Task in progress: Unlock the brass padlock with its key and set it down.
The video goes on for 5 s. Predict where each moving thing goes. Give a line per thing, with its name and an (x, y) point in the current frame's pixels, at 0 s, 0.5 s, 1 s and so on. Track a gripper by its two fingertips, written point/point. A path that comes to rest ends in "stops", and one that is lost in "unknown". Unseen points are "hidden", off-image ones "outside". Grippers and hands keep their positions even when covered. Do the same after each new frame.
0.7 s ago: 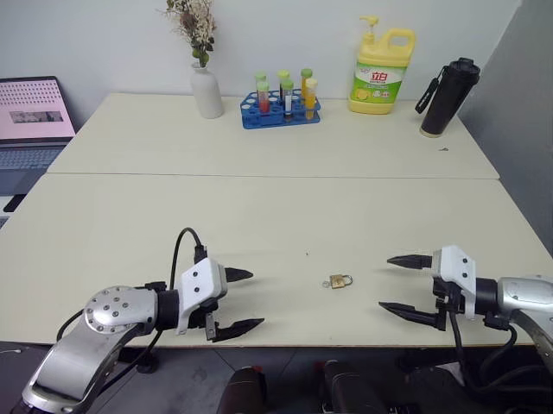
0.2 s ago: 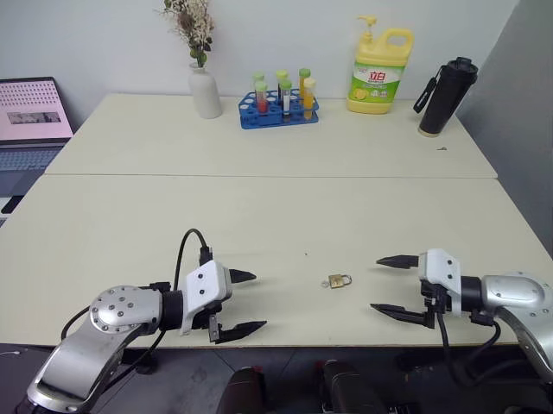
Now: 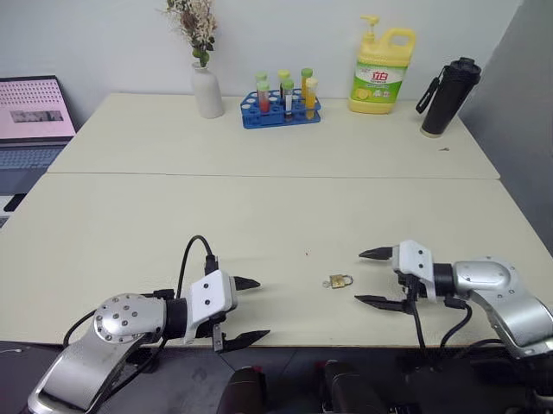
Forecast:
brass padlock: (340, 281) (340, 281) (340, 281) (342, 252) (337, 216) (326, 204) (325, 204) (326, 202) (326, 201) (325, 203) (323, 205)
small silver key: (327, 284) (327, 284) (327, 284) (328, 252) (323, 214) (313, 202) (312, 203) (313, 201) (313, 200) (311, 202) (308, 204)
left gripper: (261, 285)/(270, 330) (261, 280)/(272, 326) (262, 276)/(273, 322) (262, 247)/(278, 286) (277, 209)/(296, 242) (298, 187)/(313, 217) (308, 192)/(315, 208) (316, 200)/(316, 202) (317, 199)/(317, 201) (313, 196)/(316, 205) (311, 194)/(316, 210)
right gripper: (359, 255)/(354, 296) (347, 263)/(345, 293) (336, 272)/(336, 289) (335, 245)/(335, 258) (331, 208)/(330, 221) (322, 195)/(321, 208) (321, 195)/(319, 208) (321, 192)/(319, 206) (322, 191)/(319, 206) (320, 193)/(318, 208) (321, 195)/(318, 213)

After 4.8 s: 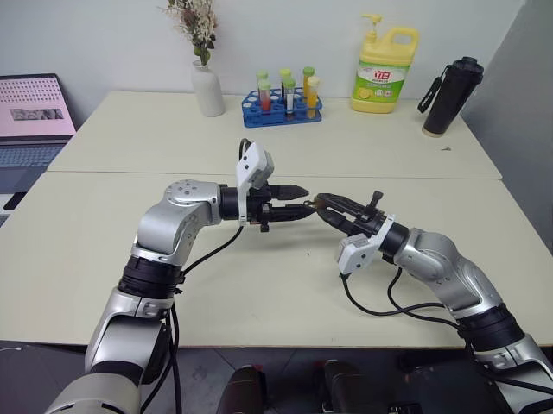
brass padlock: (323, 205) (323, 205) (322, 205) (321, 205) (323, 215) (321, 226) (320, 232) (324, 246) (326, 258) (320, 257) (314, 256)
small silver key: (308, 204) hidden hidden hidden hidden hidden hidden hidden hidden hidden (301, 261)
left gripper: (309, 192)/(315, 210) (313, 197)/(317, 210) (317, 202)/(319, 210) (320, 205)/(321, 210) (321, 215)/(322, 220) (320, 225)/(320, 231) (320, 230)/(321, 236) (324, 243)/(325, 249) (325, 255)/(327, 260) (314, 232)/(322, 245) (302, 208)/(317, 230)
right gripper: (318, 195)/(316, 210) (324, 196)/(319, 216) (330, 197)/(322, 221) (343, 211)/(333, 238) (333, 220)/(332, 223) (331, 215)/(330, 219) (331, 228)/(329, 235) (340, 242)/(332, 267) (347, 252)/(334, 297) stops

